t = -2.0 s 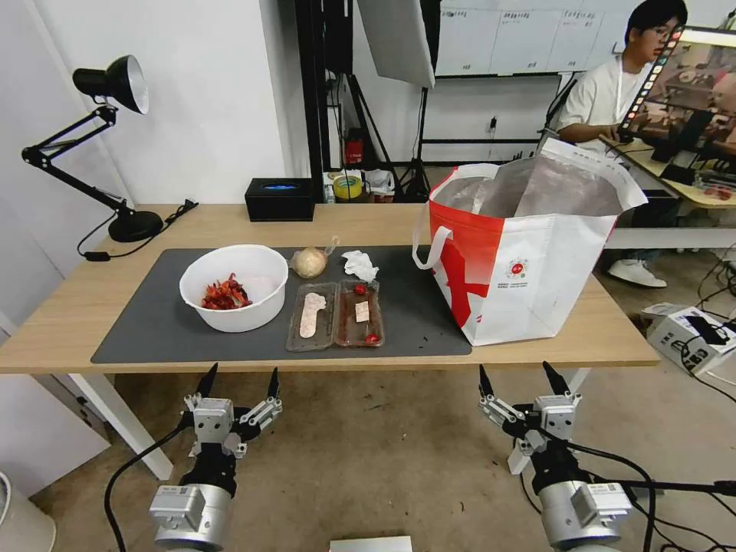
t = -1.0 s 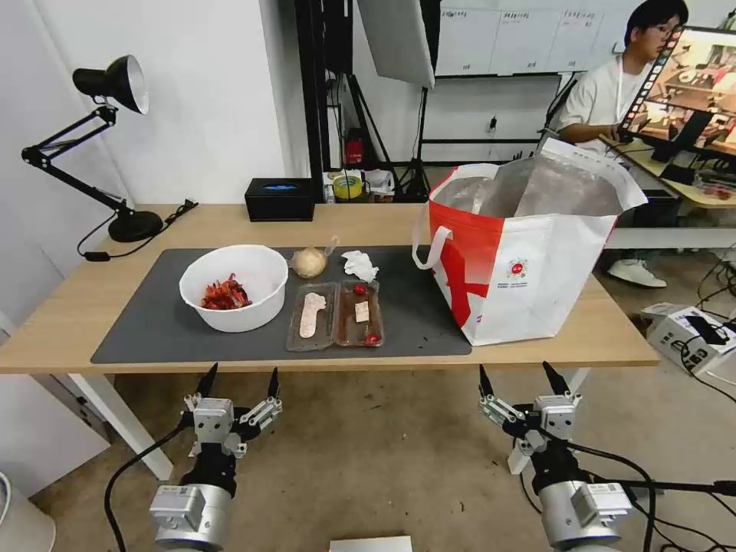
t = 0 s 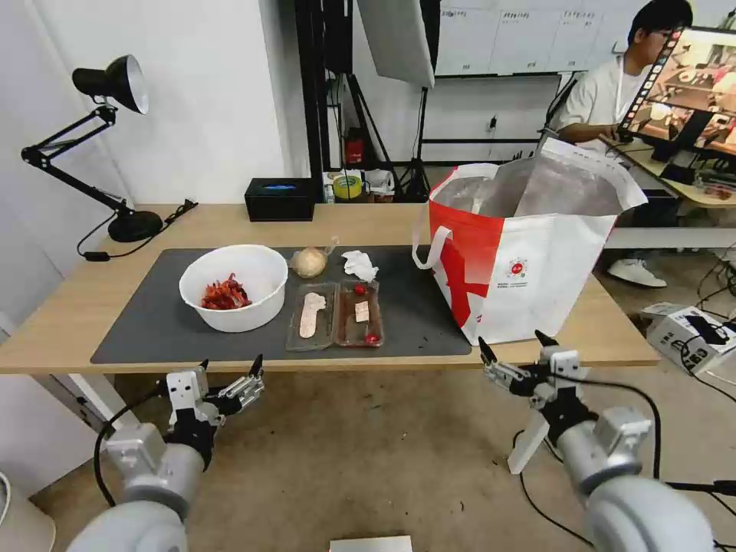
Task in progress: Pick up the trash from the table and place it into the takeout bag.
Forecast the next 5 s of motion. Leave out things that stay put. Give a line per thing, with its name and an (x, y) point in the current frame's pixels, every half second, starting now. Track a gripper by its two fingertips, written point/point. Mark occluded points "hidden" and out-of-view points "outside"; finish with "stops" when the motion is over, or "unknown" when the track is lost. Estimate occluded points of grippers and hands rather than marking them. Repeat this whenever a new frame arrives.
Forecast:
robot's left gripper: (205, 364)/(262, 357) (215, 361)/(268, 353) (217, 362)/(270, 353) (241, 353)/(279, 329) (276, 354)/(289, 312) (296, 362)/(308, 320) (303, 362)/(314, 320) (310, 359)/(322, 318) (317, 356)/(329, 316) (321, 353)/(332, 313) (311, 341)/(321, 301)
robot's right gripper: (537, 335)/(481, 341) (527, 311)/(475, 325) (523, 310)/(471, 324) (517, 314)/(466, 326) (513, 315)/(463, 327) (508, 316)/(459, 328) (496, 315)/(448, 329) (496, 319)/(448, 331) (496, 321)/(449, 332) stops

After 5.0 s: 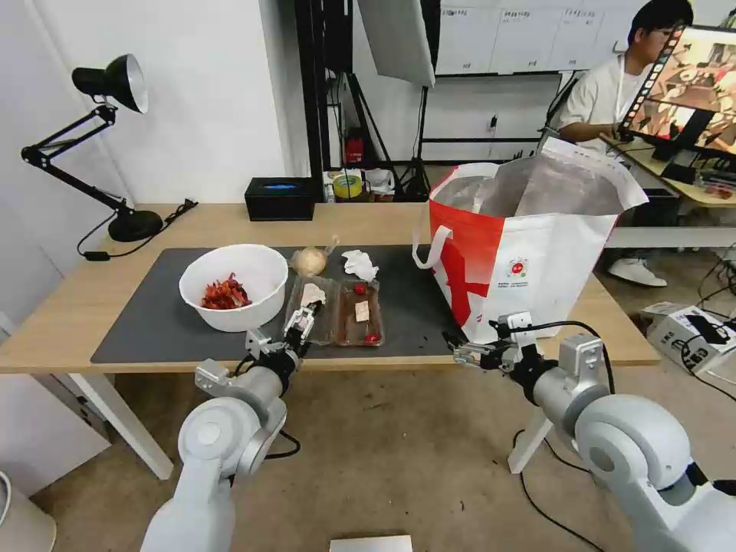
clear plastic clamshell box: (335, 312) (344, 309) (354, 311) stops
robot's left gripper: (311, 341)/(321, 301) (307, 318)/(312, 278) (325, 313)/(334, 275) (336, 316)/(361, 290) (350, 302)/(371, 311) (361, 324)/(361, 324) (358, 328)/(358, 328) (354, 329)/(354, 329) stops
robot's right gripper: (492, 324)/(445, 335) (491, 324)/(444, 336) (496, 324)/(449, 336) (501, 324)/(453, 335) (489, 328)/(443, 336) (459, 323)/(415, 328) (438, 307)/(405, 287) (405, 306)/(373, 284) (390, 304)/(356, 285) (374, 312)/(340, 292) (369, 315)/(335, 295)

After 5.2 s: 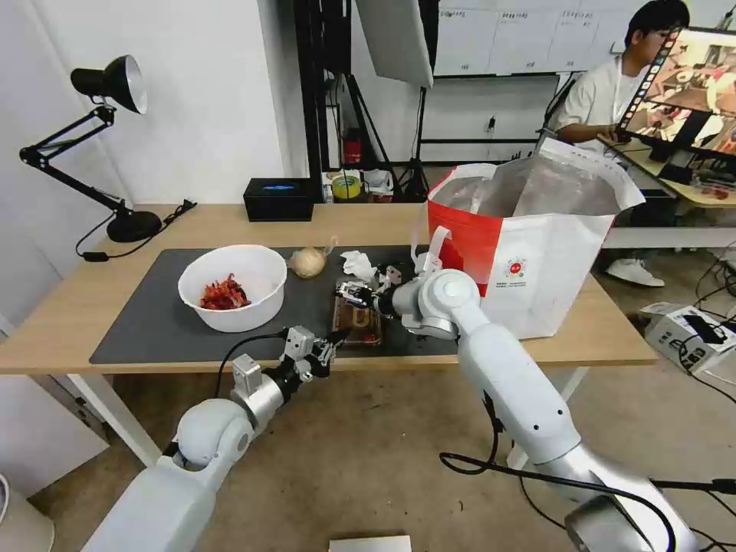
clear plastic clamshell box: (358, 312) (357, 312) (354, 310) (364, 284) (386, 235) (476, 146) (497, 164) hidden hidden hidden hidden
robot's left gripper: (350, 329)/(350, 330) (349, 328)/(349, 329) (328, 324)/(328, 324) (289, 330)/(293, 332) (237, 347)/(266, 352) (234, 359)/(280, 366) (236, 360)/(282, 367) (238, 358)/(283, 366) (235, 357)/(282, 364) (234, 351)/(280, 359) (224, 354)/(271, 363)
robot's right gripper: (368, 315)/(334, 296) (367, 312)/(351, 303) (360, 304)/(360, 304) (363, 285)/(362, 285) (388, 228)/(388, 228) (494, 126)/(494, 126) (507, 148)/(506, 148) (524, 185)/(501, 170) (525, 169)/(487, 144) (473, 213)/(428, 221) (478, 283)/(432, 304)

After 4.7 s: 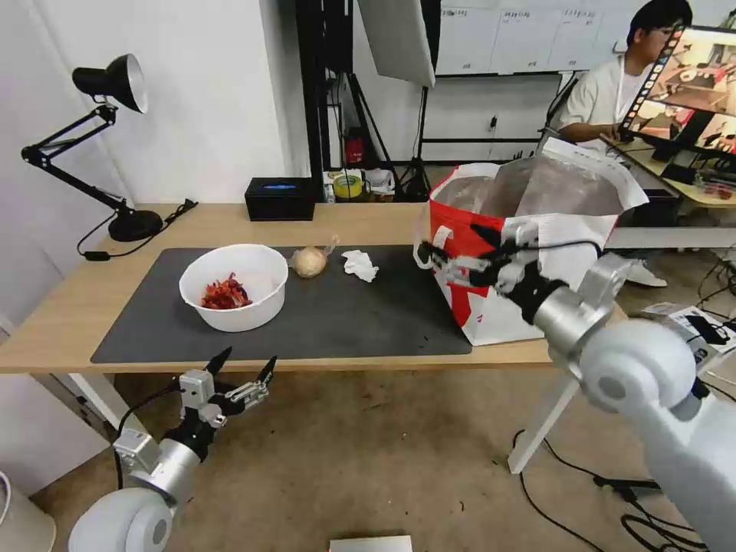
round bun in plastic wrap: (309, 262) (309, 262) (309, 262) (309, 262) (309, 262) (309, 262) (309, 262) (309, 262) (308, 263) (299, 264) (290, 266)
white bowl with red scraps: (233, 287) (233, 287) (233, 287) (233, 287) (233, 287) (233, 287) (233, 287) (233, 287) (232, 288) (221, 290) (210, 292)
dark grey desk mat: (292, 305) (292, 305) (292, 305) (292, 305) (292, 305) (292, 305) (292, 305) (292, 305) (290, 306) (280, 308) (269, 310)
robot's left gripper: (229, 351)/(275, 359) (217, 358)/(264, 368) (194, 368)/(244, 372) (196, 367)/(246, 372) (195, 364)/(245, 369) (183, 367)/(235, 371) stops
robot's right gripper: (472, 230)/(425, 247) (480, 311)/(433, 329) (479, 348)/(432, 361) (474, 351)/(428, 365) (427, 317)/(385, 332) (383, 282)/(342, 294) (375, 258)/(335, 265) (374, 257)/(336, 264) (376, 269)/(339, 273) (366, 274)/(343, 275) (356, 277)/(350, 277)

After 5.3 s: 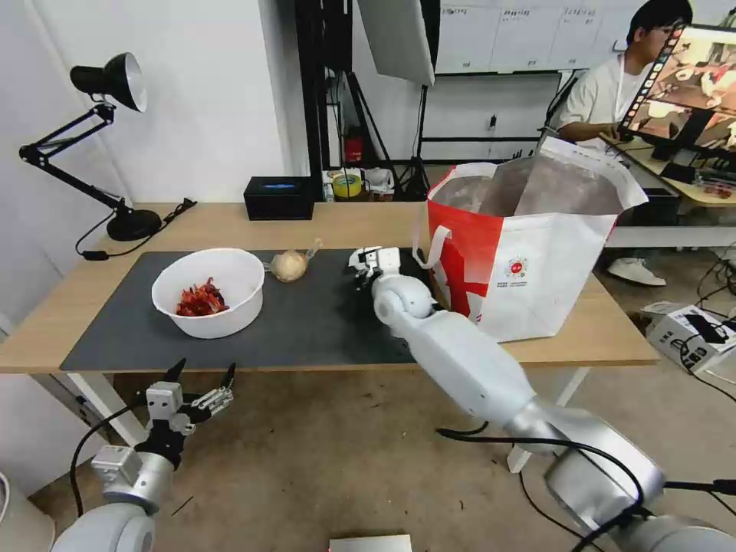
crumpled white tissue: (358, 258) (351, 209) (504, 117) hidden hidden hidden hidden hidden hidden hidden hidden
robot's left gripper: (183, 362)/(235, 366) (184, 362)/(236, 365) (181, 363)/(234, 367) (190, 362)/(243, 367) (189, 362)/(242, 367) (185, 359)/(239, 363) (172, 360)/(227, 362) (163, 379)/(218, 381) (164, 379)/(219, 381) (160, 379)/(215, 380) (147, 381)/(203, 380)
robot's right gripper: (364, 269)/(364, 269) (351, 230)/(351, 230) (496, 136)/(496, 136) (536, 178)/(514, 179) (555, 172)/(502, 175) (486, 160)/(437, 163) (458, 279)/(412, 300) (463, 369)/(415, 383) (456, 366)/(409, 380) (388, 286)/(347, 301) (337, 238)/(298, 248)

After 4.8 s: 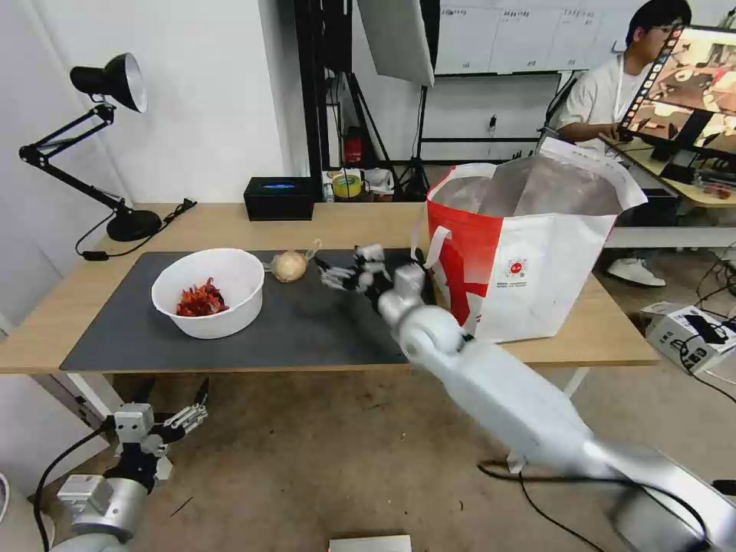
round bun in plastic wrap: (290, 266) (290, 266) (290, 266) (290, 266) (290, 266) (285, 267) (283, 265) (286, 212) (345, 179) (410, 176) (476, 173)
robot's left gripper: (152, 381)/(207, 381) (142, 379)/(199, 378) (147, 377)/(202, 377) (150, 377)/(206, 377) (153, 376)/(208, 376) (156, 375)/(211, 376) (156, 376)/(211, 377) (156, 371)/(211, 372) (160, 373)/(214, 374) (168, 374)/(221, 375) (169, 373)/(223, 375)
robot's right gripper: (353, 246)/(313, 257) (316, 234)/(279, 244) (316, 252)/(283, 266) (312, 251)/(281, 268) (309, 253)/(278, 271) (301, 266)/(284, 276) (294, 269)/(293, 269) (296, 219)/(296, 219) (354, 192)/(354, 192) (469, 156)/(468, 156) (512, 182)/(505, 181)

